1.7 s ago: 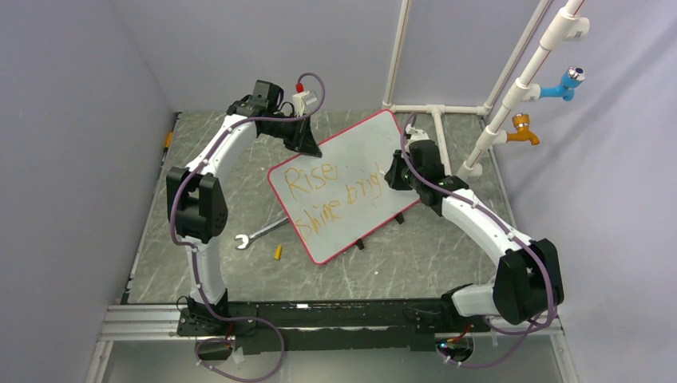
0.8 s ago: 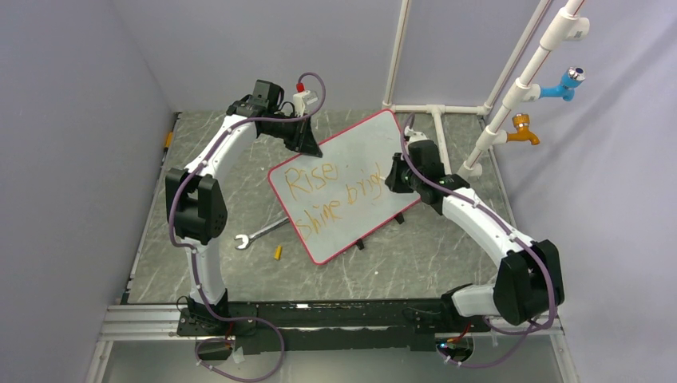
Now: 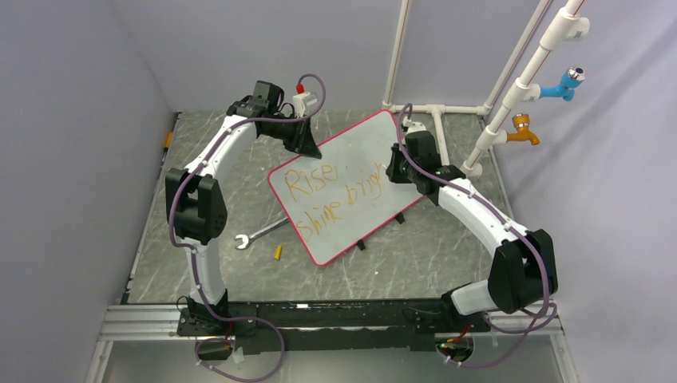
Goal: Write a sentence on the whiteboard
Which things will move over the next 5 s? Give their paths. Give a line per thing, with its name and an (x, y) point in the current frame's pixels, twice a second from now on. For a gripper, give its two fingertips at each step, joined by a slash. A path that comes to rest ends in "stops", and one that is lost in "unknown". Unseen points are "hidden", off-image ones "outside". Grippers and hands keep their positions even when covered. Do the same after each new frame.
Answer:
white marker: (395, 173) (397, 184) (404, 181) (410, 171) (406, 173) (408, 175) (410, 178) (410, 172) (408, 166) (407, 171) (405, 187)
robot's right gripper: (389, 171)/(391, 172) (392, 187)/(395, 187) (395, 185)/(398, 185) (405, 168)/(407, 169) (399, 174)/(400, 176) (399, 177)/(401, 179) (404, 176)/(406, 178) (407, 169)/(409, 171) (402, 164)/(403, 166) (401, 167)/(402, 169) (398, 190)/(399, 192)

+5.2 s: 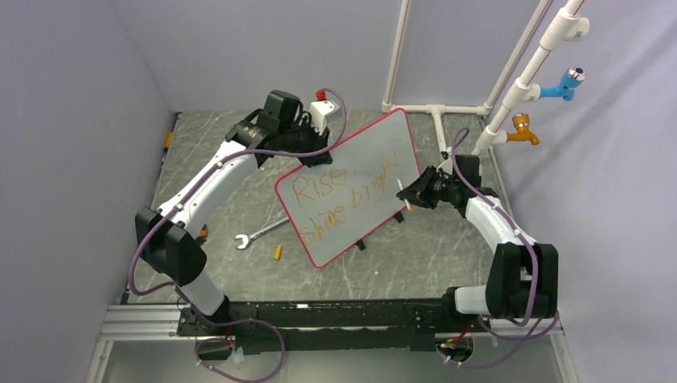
white marker: (404, 195) (406, 194) (412, 177) (418, 175) (419, 176) (419, 177) (418, 178) (403, 182) (388, 186) (379, 195) (378, 196)
robot's left gripper: (329, 158)/(331, 160) (330, 158)/(331, 160) (330, 158)/(331, 159) (331, 155)/(333, 157) (330, 154)/(332, 156) (319, 152)/(325, 157) (314, 152)/(321, 159) (311, 148)/(325, 163) (304, 150)/(320, 162) (276, 214)/(290, 218) (261, 254)/(276, 254)
robot's right gripper: (398, 195)/(400, 196) (401, 193)/(402, 195) (407, 177)/(409, 178) (413, 174)/(416, 175) (415, 175)/(418, 176) (416, 175)/(418, 176) (416, 177)/(418, 178) (411, 180)/(413, 180) (383, 185)/(385, 184) (371, 194)/(373, 193) (369, 195)/(371, 193)

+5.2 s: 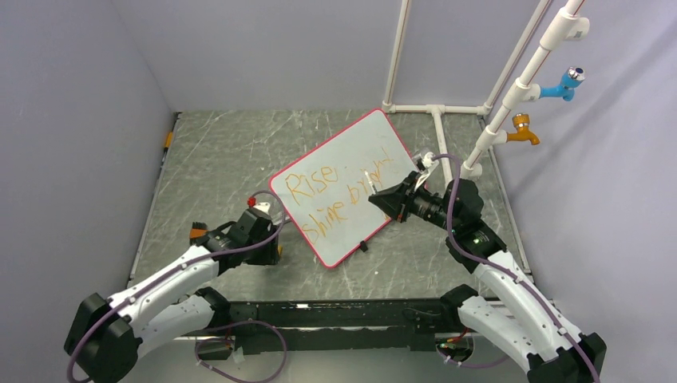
white marker: (377, 197) (378, 198) (379, 199) (381, 200) (371, 205) (355, 216) (342, 230) (339, 230) stops
orange marker cap: (278, 252) hidden hidden hidden (267, 218) hidden (291, 188) (302, 202) (309, 211) stops
robot's left gripper: (264, 257)/(279, 257) (270, 252)/(280, 253) (273, 253)/(277, 253) (275, 251)/(277, 252) (262, 217)/(264, 217) (263, 178)/(264, 179) (289, 189)/(289, 191) (304, 208)/(304, 209) stops
robot's right gripper: (370, 197)/(372, 195) (372, 198)/(374, 196) (374, 199)/(376, 197) (374, 200)/(376, 198) (365, 206)/(366, 204) (349, 220)/(350, 218) (338, 237)/(338, 235) (336, 238)/(336, 235) stops

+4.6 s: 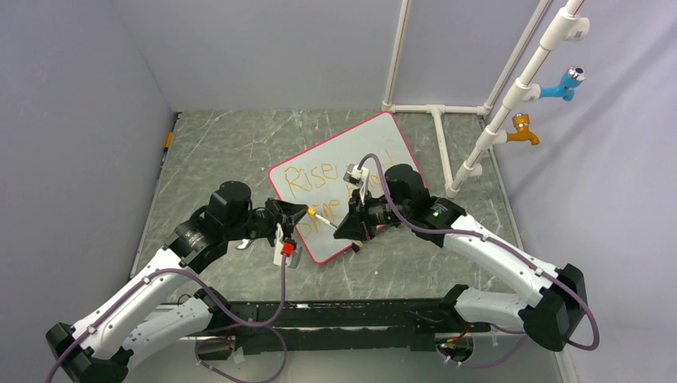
white marker: (337, 230) (336, 229) (334, 227) (335, 229) (332, 230) (323, 216) (312, 199) (313, 188) (325, 188) (330, 205) (330, 221)
orange marker cap: (309, 211) (309, 211) (309, 211) (312, 216) (309, 216) (303, 200) (295, 178) (299, 166) (311, 167) (315, 187) (312, 203)
robot's left gripper: (307, 209)/(306, 211) (306, 209)/(306, 211) (305, 210)/(305, 212) (309, 217)/(309, 218) (308, 216)/(307, 218) (303, 211)/(303, 213) (312, 209)/(312, 209) (318, 218)/(317, 227) (313, 205)/(314, 221) (309, 178)/(314, 210) (311, 188)/(312, 196)
robot's right gripper: (334, 235)/(335, 232) (332, 233)/(333, 231) (330, 231)/(331, 229) (327, 233)/(329, 231) (324, 232)/(326, 230) (316, 227)/(317, 226) (304, 211)/(305, 211) (304, 191)/(305, 190) (320, 192)/(322, 191) (326, 212)/(328, 211) (324, 225)/(325, 224)

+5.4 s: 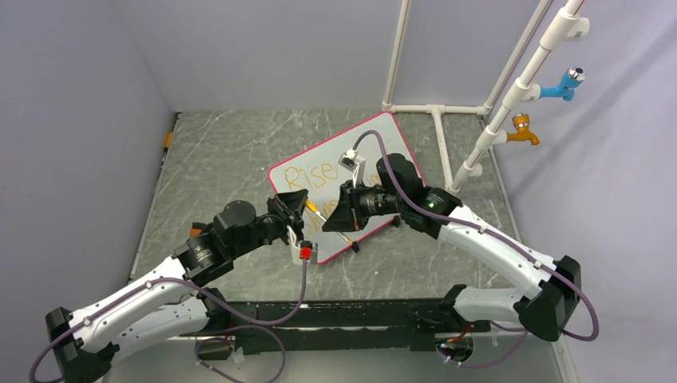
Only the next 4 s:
white marker: (329, 223) (327, 222) (325, 200) (349, 204) (380, 214) (407, 225) (413, 243) (418, 250) (420, 250)
orange marker cap: (311, 205) (308, 205) (302, 194) (331, 200) (368, 210) (402, 219) hidden hidden hidden
robot's left gripper: (308, 193)/(308, 197) (306, 192)/(306, 195) (298, 185)/(299, 188) (310, 183)/(315, 204) (307, 183)/(312, 210) (305, 177)/(312, 207) (298, 168)/(311, 199) stops
robot's right gripper: (323, 227)/(324, 225) (319, 226)/(321, 225) (318, 201)/(318, 202) (315, 195)/(315, 195) (357, 196)/(359, 196) (407, 226)/(410, 227) (408, 232)/(430, 239) (400, 227)/(431, 235) (391, 211)/(423, 217)

